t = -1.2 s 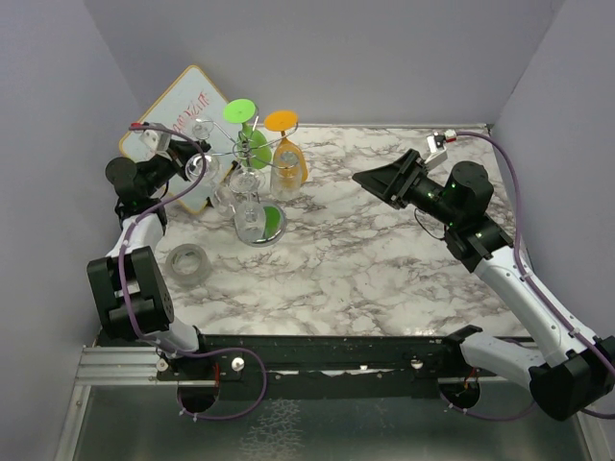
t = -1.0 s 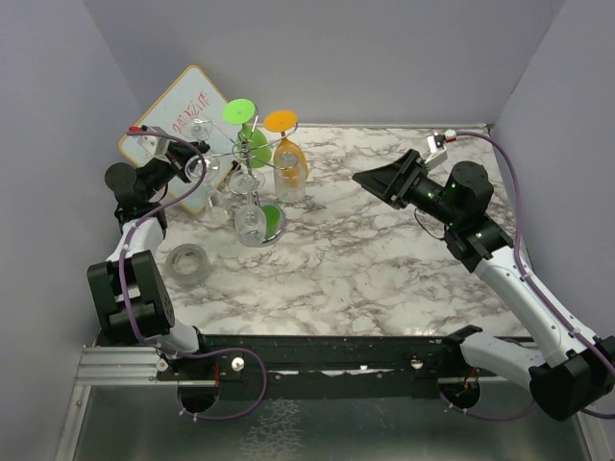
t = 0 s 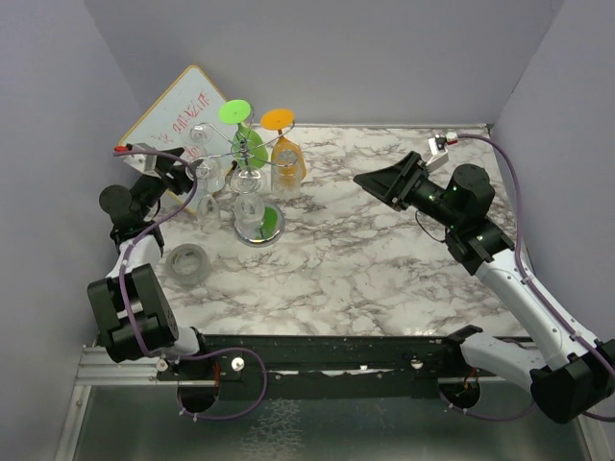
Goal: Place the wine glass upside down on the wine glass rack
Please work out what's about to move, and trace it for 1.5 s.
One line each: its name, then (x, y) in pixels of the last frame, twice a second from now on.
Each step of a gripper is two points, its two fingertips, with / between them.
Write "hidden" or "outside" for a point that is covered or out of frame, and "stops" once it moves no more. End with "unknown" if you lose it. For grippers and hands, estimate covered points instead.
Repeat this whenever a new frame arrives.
robot's left gripper: (184, 147)/(199, 156) (164, 153)/(184, 158) (127, 153)/(147, 146) (104, 159)/(140, 141)
robot's right gripper: (355, 178)/(363, 185) (359, 177)/(370, 185) (380, 183)/(404, 192) (418, 182)/(455, 189)

